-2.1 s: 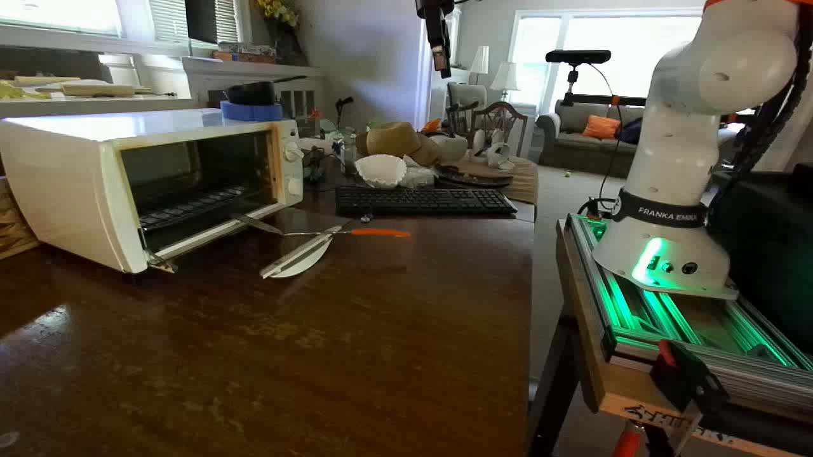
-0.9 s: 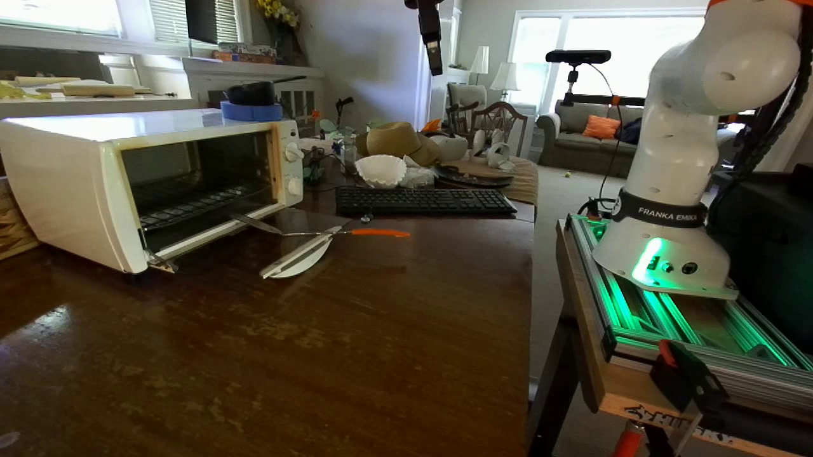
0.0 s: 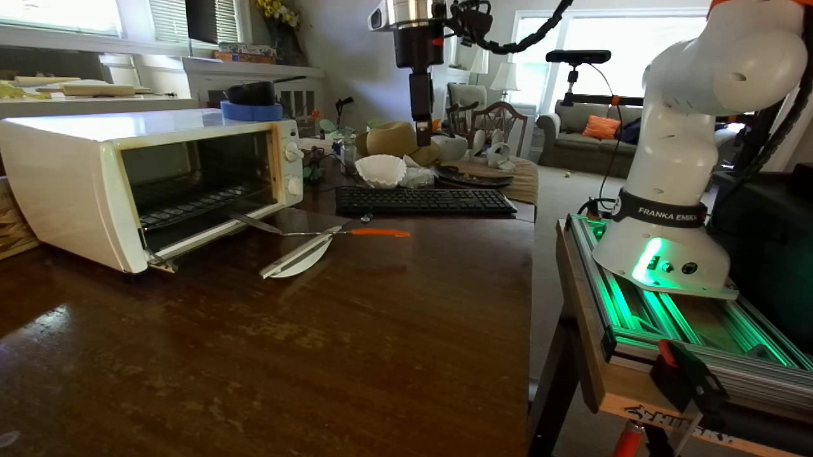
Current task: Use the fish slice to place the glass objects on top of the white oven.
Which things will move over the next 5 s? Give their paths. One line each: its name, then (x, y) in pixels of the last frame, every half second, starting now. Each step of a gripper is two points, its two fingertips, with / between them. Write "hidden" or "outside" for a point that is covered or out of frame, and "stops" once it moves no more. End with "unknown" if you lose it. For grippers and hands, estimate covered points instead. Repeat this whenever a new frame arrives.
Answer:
fish slice with orange handle: (320, 230) (320, 230) (320, 230) (320, 230) (320, 230) (320, 230) (320, 230) (320, 230) (320, 230) (320, 231) (317, 211)
gripper: (426, 136)/(425, 147) (425, 139)/(423, 149) (414, 157)/(412, 169) (409, 189)/(412, 204) (404, 201)/(407, 218) (391, 211)/(394, 229) (383, 212)/(387, 231) (375, 222)/(377, 237) (374, 230)/(375, 242) (373, 236)/(374, 241) (368, 226)/(368, 230)

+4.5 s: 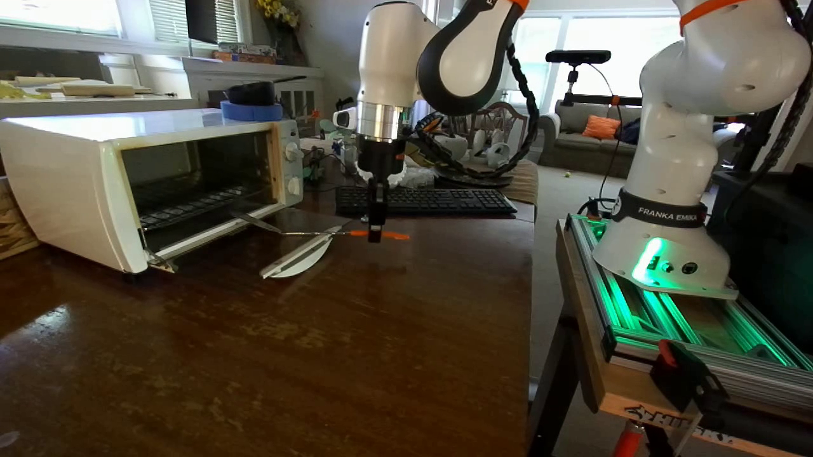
fish slice with orange handle: (320, 231) (317, 210) (364, 184) (436, 156) (489, 137) (491, 140) (488, 149) (477, 166) (466, 184) (449, 195) (435, 203)
gripper: (373, 236)/(374, 241) (367, 223)/(368, 228) (411, 186)/(413, 191) (505, 125)/(510, 128) (534, 125)/(538, 128) (533, 123)/(537, 126) (529, 130)/(533, 132) (515, 147)/(519, 150) (503, 164)/(506, 168) (483, 176)/(487, 180) (472, 184)/(476, 189)

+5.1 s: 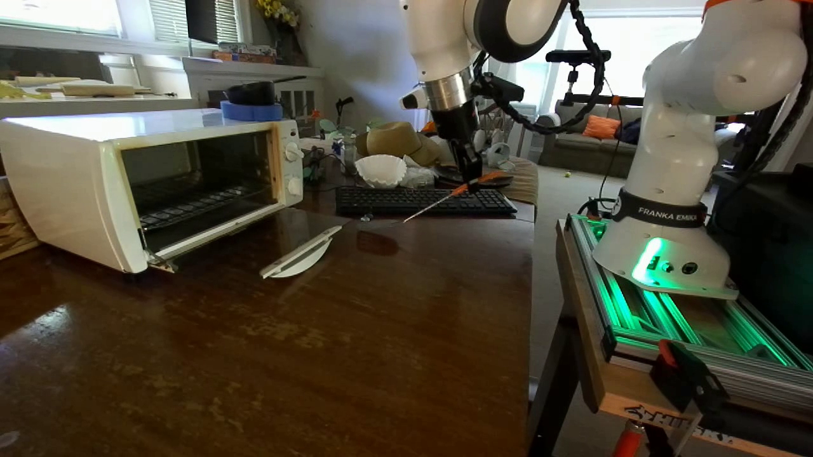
fish slice with orange handle: (432, 204) (424, 209) (424, 210) (424, 211) (426, 210) (428, 208) (430, 207) (433, 208) (437, 206) (432, 191) (426, 160)
small glass bead: (365, 220) (365, 220) (365, 220) (364, 219) (362, 216) (363, 216) (369, 215) (372, 217) (375, 218) (369, 200) (358, 170)
small glass bead: (368, 216) (368, 216) (368, 216) (368, 216) (370, 216) (373, 216) (379, 214) (382, 217) (385, 217) (380, 200) (370, 170)
gripper: (470, 186)/(473, 191) (462, 192)/(466, 197) (463, 196)/(465, 200) (463, 197)/(465, 201) (465, 197)/(467, 201) (466, 197)/(468, 201) (468, 195)/(469, 199) (469, 195)/(471, 199) (473, 194)/(476, 199) (469, 180)/(471, 186) (484, 149)/(487, 154)

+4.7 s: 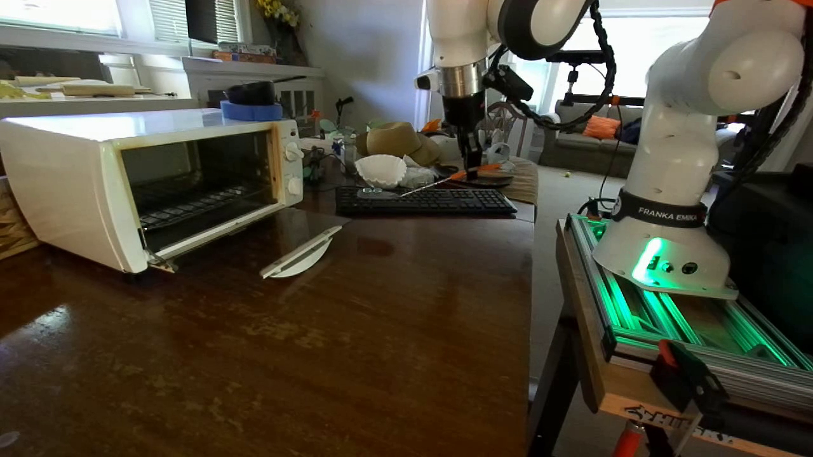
fish slice with orange handle: (429, 184) (425, 148) (420, 113) (379, 96) (332, 81) (294, 70) (293, 72) (285, 80) (273, 94) (266, 100) (265, 96)
small glass bead: (366, 192) (355, 159) (343, 126) (300, 109) (251, 93) (212, 82) (210, 83) (202, 91) (190, 102) (181, 108) (180, 112)
small glass bead: (377, 192) (367, 159) (356, 126) (312, 109) (264, 94) (225, 83) (223, 84) (216, 92) (205, 104) (197, 110) (197, 113)
gripper: (470, 173)/(472, 178) (483, 132)/(486, 136) (466, 95)/(469, 100) (434, 70)/(437, 74) (381, 61)/(383, 64) (349, 58)/(350, 61) (349, 57)/(349, 60) (336, 65)/(336, 68) (326, 86)/(326, 89) (322, 90)/(322, 94) (316, 91)/(315, 93)

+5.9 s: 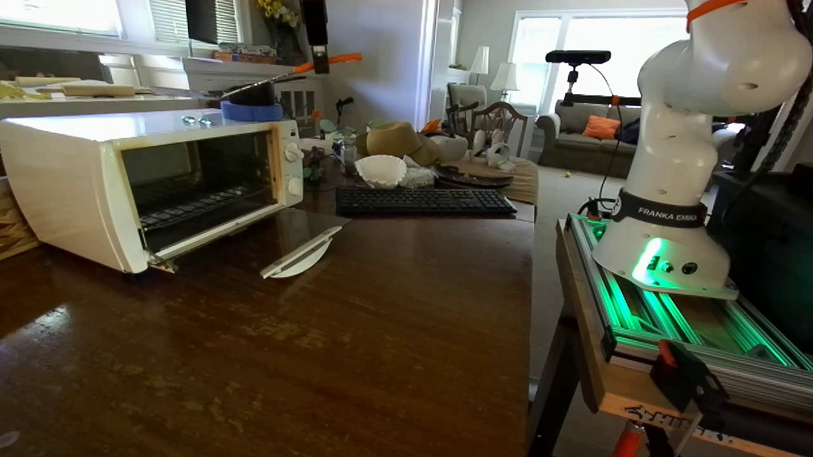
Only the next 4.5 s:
fish slice with orange handle: (268, 80) (316, 74) (379, 91) (439, 136) (446, 172) (418, 186) (400, 197) (400, 205) (402, 215) (405, 224)
gripper: (322, 70)/(322, 73) (354, 47)/(359, 51) (426, 70)/(432, 74) (482, 125)/(485, 129) (473, 165)/(473, 170) (447, 184)/(446, 189) (439, 189)/(439, 195) (438, 192)/(438, 203) (445, 179)/(443, 202) (473, 108)/(472, 122)

